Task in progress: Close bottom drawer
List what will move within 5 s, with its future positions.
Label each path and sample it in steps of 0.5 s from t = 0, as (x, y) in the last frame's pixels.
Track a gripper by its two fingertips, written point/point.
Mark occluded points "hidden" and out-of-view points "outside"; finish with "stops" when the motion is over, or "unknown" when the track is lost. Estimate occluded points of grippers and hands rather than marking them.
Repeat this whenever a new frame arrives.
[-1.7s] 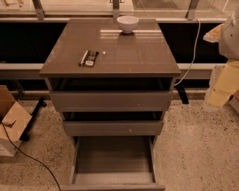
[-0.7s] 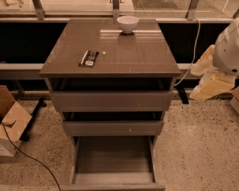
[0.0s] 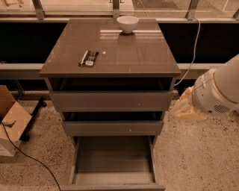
robot gripper: (171, 112)/(173, 115) (167, 124)/(169, 129) (166, 134)/(167, 140) (164, 137)/(166, 142) (160, 145)/(161, 149) (155, 156)/(156, 159) (152, 166)/(153, 169) (151, 173)/(152, 176) (150, 174)/(151, 178) (148, 178)/(149, 181) (146, 182)/(148, 185)

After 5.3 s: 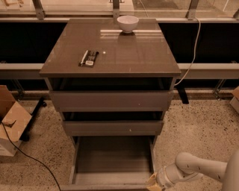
grey bottom drawer: (114, 165) (114, 165) (114, 164) (114, 164) (114, 162) (114, 160) (114, 155) (114, 154) (114, 153) (114, 150) (114, 148)
robot gripper: (146, 184)/(147, 187) (146, 188)/(147, 190) (145, 189)/(146, 190) (144, 189)/(145, 190) (143, 188)/(144, 190) (141, 185)/(143, 188) (140, 182)/(141, 185) (137, 171)/(138, 174) (136, 170)/(137, 173) (133, 163)/(134, 166) (132, 159)/(132, 162)

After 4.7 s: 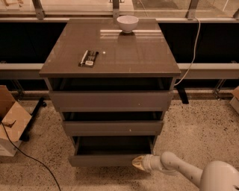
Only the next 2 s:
grey bottom drawer: (114, 149) (114, 147) (114, 145) (114, 144) (114, 142)
robot gripper: (132, 162)/(133, 164) (131, 158)/(132, 161) (133, 154)/(131, 162) (135, 148)/(130, 166) (137, 143)/(129, 170)

